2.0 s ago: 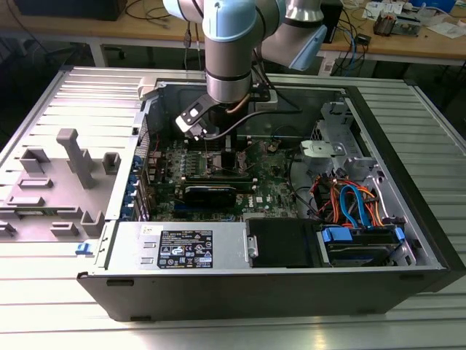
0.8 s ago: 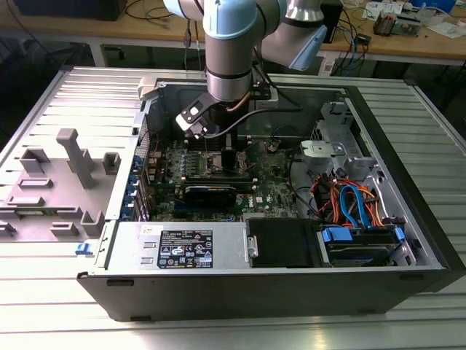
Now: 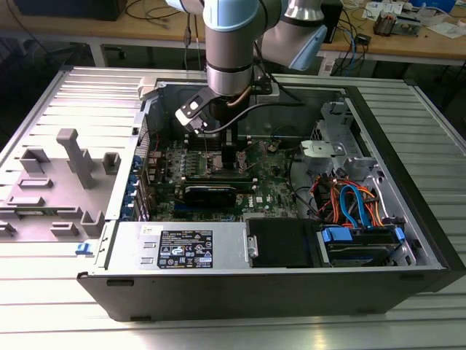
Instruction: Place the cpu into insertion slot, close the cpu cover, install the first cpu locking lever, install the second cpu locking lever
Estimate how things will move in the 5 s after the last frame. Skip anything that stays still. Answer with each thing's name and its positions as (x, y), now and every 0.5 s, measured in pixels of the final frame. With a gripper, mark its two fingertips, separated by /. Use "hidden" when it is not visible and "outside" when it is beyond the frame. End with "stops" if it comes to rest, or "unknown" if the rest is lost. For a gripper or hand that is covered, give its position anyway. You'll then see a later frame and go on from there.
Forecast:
gripper: (228, 168)/(228, 152) (228, 166)/(228, 149) (228, 164)/(228, 152) (228, 160)/(228, 158) (228, 159)/(228, 159) (228, 159)/(228, 159) (228, 159)/(228, 159) (228, 158)/(228, 158) (228, 156)/(228, 156) (229, 152)/(229, 152) (229, 148)/(229, 148)

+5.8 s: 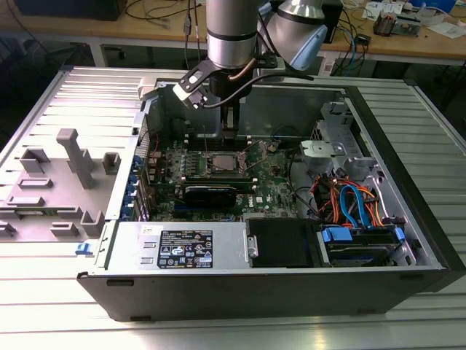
gripper: (229, 144)/(229, 144) (229, 144)/(229, 144) (229, 144)/(229, 144) (231, 144)/(231, 144) (233, 144)/(233, 144) (233, 144)/(233, 144) (234, 144)/(234, 144) (237, 144)/(237, 144) (242, 144)/(242, 144) stops

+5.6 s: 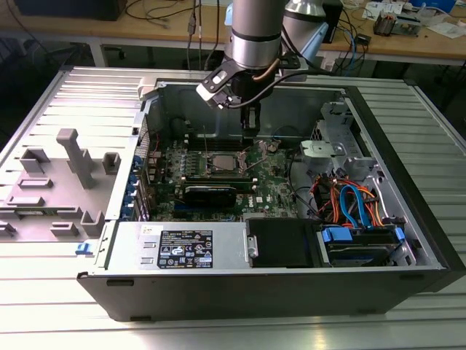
gripper: (247, 144)/(247, 144) (249, 144)/(249, 144) (250, 144)/(250, 144) (250, 144)/(250, 144) (250, 144)/(250, 144) (250, 144)/(250, 144) (252, 144)/(252, 144) (255, 144)/(255, 144) (260, 144)/(260, 144) (266, 145)/(266, 144) (272, 145)/(272, 145)

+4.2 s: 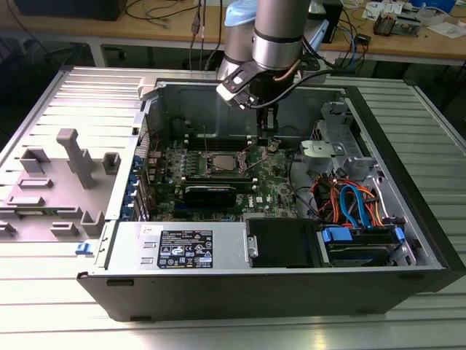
gripper: (261, 144)/(261, 144) (269, 145)/(269, 145) (274, 145)/(274, 145) (275, 147)/(275, 147) (274, 150)/(274, 150) (273, 151)/(273, 151) (271, 151)/(271, 151) stops

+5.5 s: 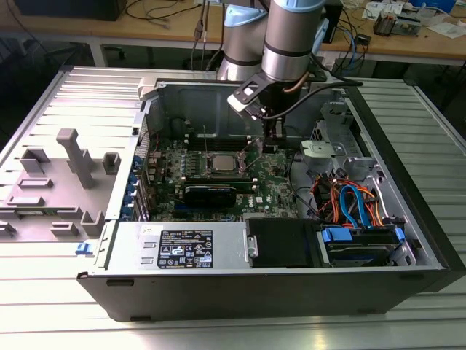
gripper: (267, 151)/(267, 151) (266, 151)/(266, 151) (265, 151)/(265, 151) (264, 151)/(264, 151) (263, 151)/(263, 151) (262, 151)/(262, 151) (259, 151)/(259, 151) (258, 151)/(258, 151) (257, 151)/(257, 151) (254, 151)/(254, 151) (252, 151)/(252, 151)

